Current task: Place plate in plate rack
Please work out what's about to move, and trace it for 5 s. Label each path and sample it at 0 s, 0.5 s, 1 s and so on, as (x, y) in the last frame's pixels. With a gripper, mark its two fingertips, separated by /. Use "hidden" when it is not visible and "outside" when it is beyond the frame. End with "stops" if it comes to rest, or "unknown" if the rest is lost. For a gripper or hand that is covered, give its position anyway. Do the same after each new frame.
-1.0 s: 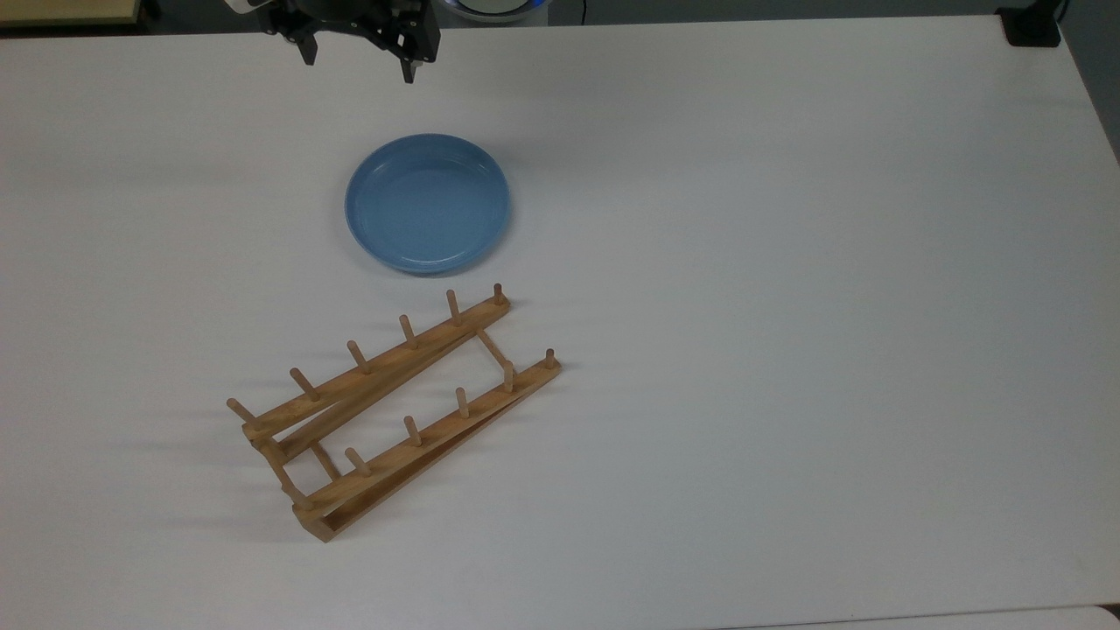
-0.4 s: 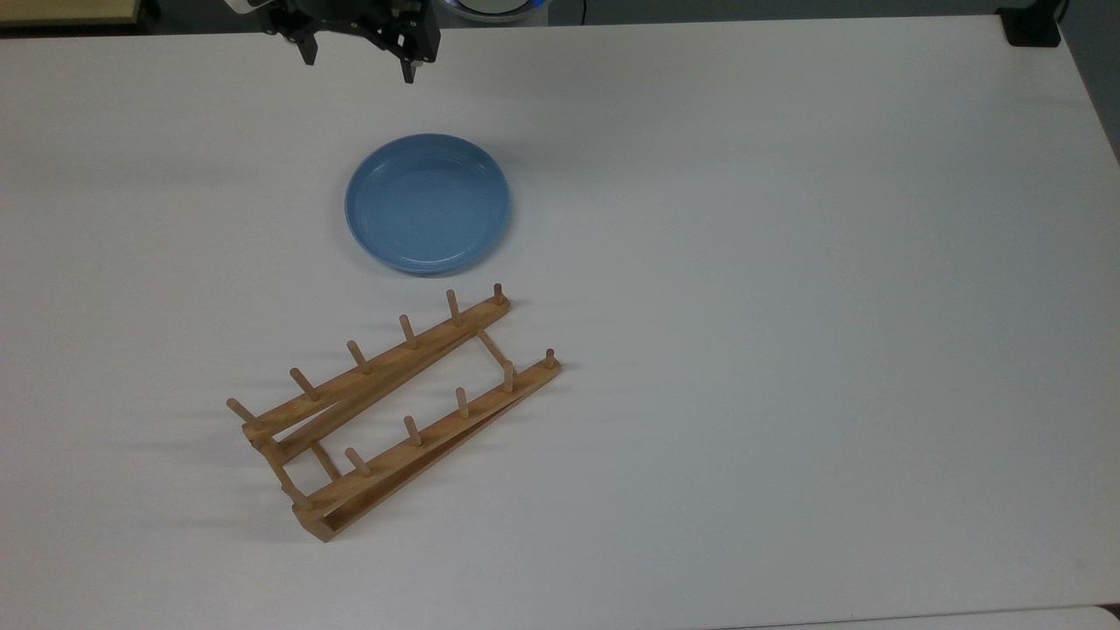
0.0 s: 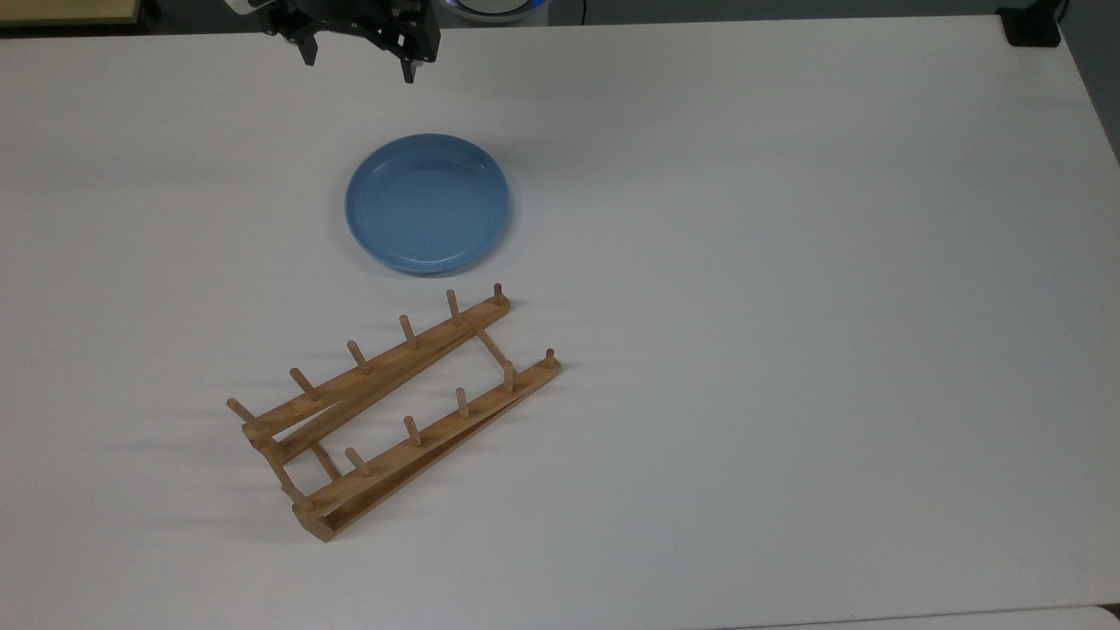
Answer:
blue plate: (427, 205) (427, 205) (427, 205) (427, 205) (429, 205) (441, 219) (403, 194) (292, 190) (227, 270) (238, 356) (241, 402)
gripper: (319, 59)/(409, 76) (320, 106)/(409, 108) (316, 181)/(392, 171) (326, 233)/(386, 223) (354, 234)/(368, 231) (365, 234)/(370, 233) (321, 205)/(326, 204) (181, 165)/(187, 164) (83, 199)/(90, 202) (142, 279)/(149, 282) (147, 312)/(153, 316)

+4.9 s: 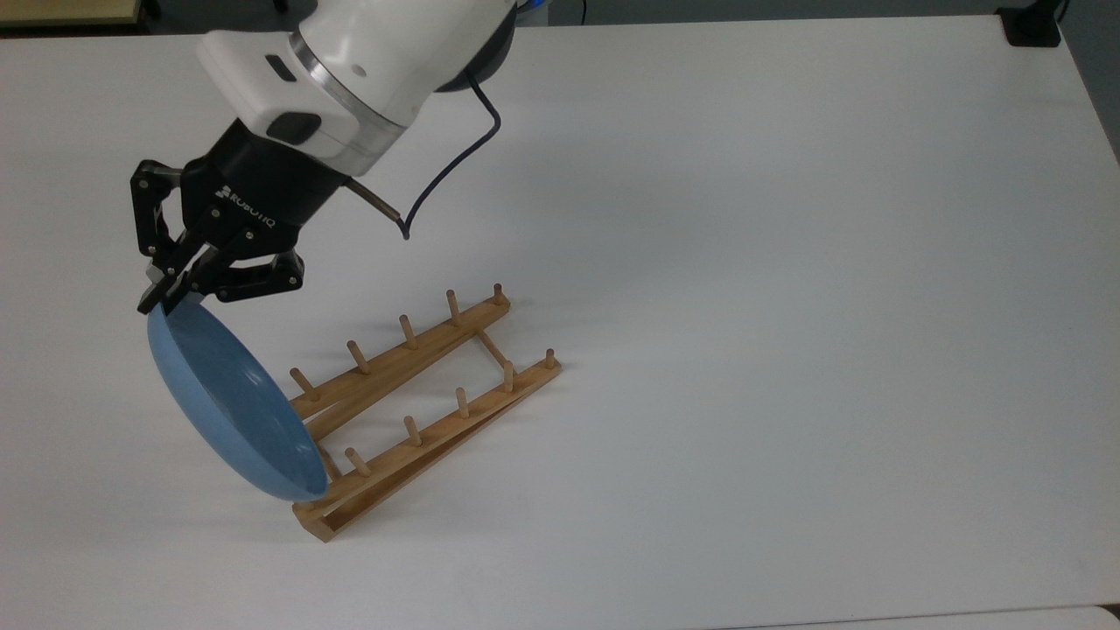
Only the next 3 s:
blue plate: (238, 399) (255, 419) (275, 431) (289, 439) stops
gripper: (146, 308)/(152, 311) (171, 334)/(176, 338) (207, 364)/(214, 367) (199, 355)/(257, 383) (213, 306)/(323, 359) (373, 178)/(470, 211) (392, 75)/(486, 84)

